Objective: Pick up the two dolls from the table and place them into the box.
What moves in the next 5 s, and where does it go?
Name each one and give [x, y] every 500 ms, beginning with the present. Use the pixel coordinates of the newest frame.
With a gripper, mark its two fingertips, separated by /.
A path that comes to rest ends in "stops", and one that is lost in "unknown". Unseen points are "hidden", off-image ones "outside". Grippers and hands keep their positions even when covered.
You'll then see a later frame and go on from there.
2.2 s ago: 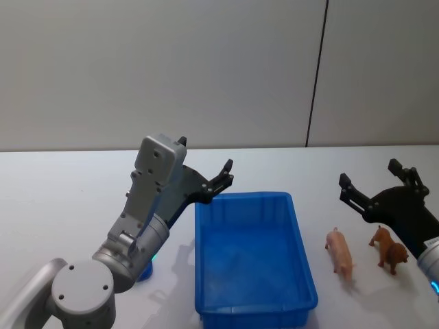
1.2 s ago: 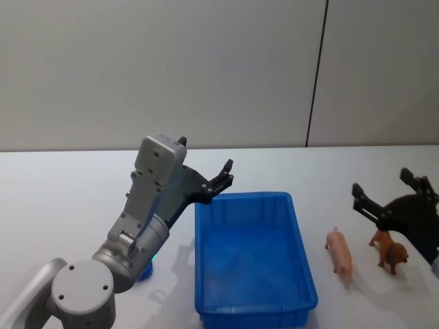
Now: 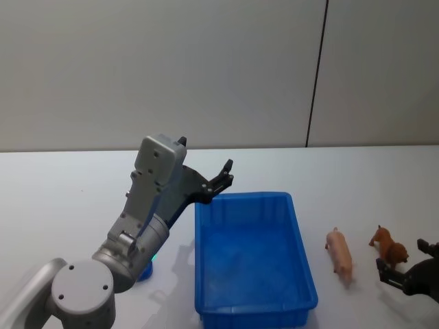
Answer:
brown toy lion: [389, 249] [389, 249] [388, 244] [364, 219] [340, 195] [293, 204] [270, 239] [255, 280] stops
robot's right gripper: [379, 266]/[417, 247] [379, 264]/[408, 250] [383, 255]/[399, 248] [373, 228]/[389, 220] [340, 206]/[356, 195] [288, 219]/[301, 205] [264, 244]/[284, 220] [280, 244]/[310, 212] [317, 251]/[350, 223] [335, 265]/[368, 240] [331, 273]/[363, 248]

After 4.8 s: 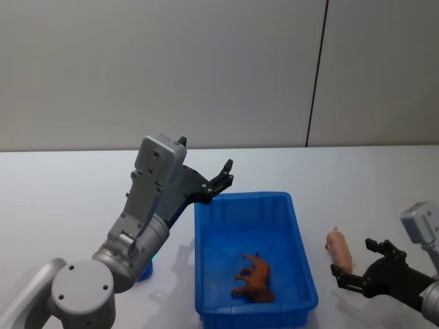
brown toy lion: [255, 280] [255, 280] [255, 280] [255, 280] [255, 280] [241, 287] [237, 289] stops
pink toy pig: [340, 254] [340, 254] [338, 250] [320, 226] [303, 202] [271, 239] [265, 248] stops
robot's left gripper: [184, 139]/[228, 161] [184, 139]/[228, 161] [184, 139]/[228, 161] [184, 139]/[228, 161] [184, 139]/[228, 161] [184, 139]/[228, 161] [184, 139]/[228, 161] [184, 139]/[228, 161] [174, 148]/[217, 170] [141, 187]/[184, 208] [127, 221]/[168, 241]
robot's right gripper: [334, 271]/[366, 246] [331, 272]/[357, 253] [340, 266]/[352, 257] [337, 242]/[348, 234] [310, 217]/[321, 207] [271, 227]/[289, 208] [279, 230]/[309, 199] [320, 230]/[352, 202] [338, 231]/[370, 204] [343, 231]/[375, 205] [345, 231]/[377, 205]

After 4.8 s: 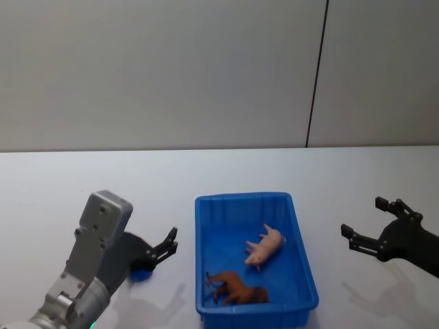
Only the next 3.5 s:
small blue toy: [139, 266] [139, 266] [139, 266] [138, 265] [144, 264] [176, 261] [208, 258] [227, 256]
robot's left gripper: [129, 209]/[172, 229] [124, 233]/[165, 252] [122, 244]/[160, 262] [124, 253]/[153, 267] [128, 253]/[147, 263] [153, 216]/[168, 225] [198, 185]/[220, 200] [211, 168]/[247, 196]

